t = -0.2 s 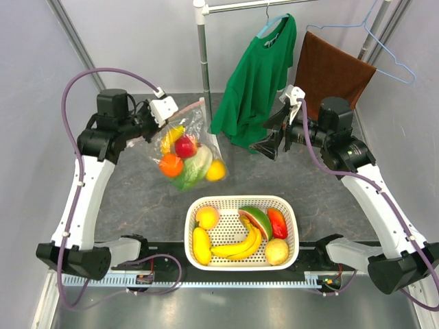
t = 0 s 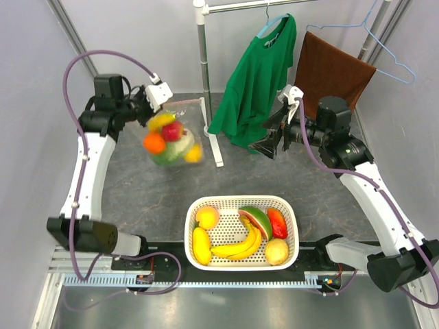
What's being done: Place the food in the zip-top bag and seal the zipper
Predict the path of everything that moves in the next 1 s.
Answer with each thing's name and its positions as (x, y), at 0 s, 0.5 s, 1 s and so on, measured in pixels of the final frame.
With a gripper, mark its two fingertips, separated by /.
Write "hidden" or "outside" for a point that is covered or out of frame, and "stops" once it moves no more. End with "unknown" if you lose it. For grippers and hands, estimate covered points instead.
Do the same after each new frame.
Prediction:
clear zip-top bag of toy food: (173, 135) (163, 133) (171, 156)
left gripper: (149, 119)/(152, 117) (143, 155)/(147, 152) (151, 184)/(165, 170)
right gripper: (250, 146)/(263, 125) (250, 146)/(263, 125) (258, 159)/(271, 138)

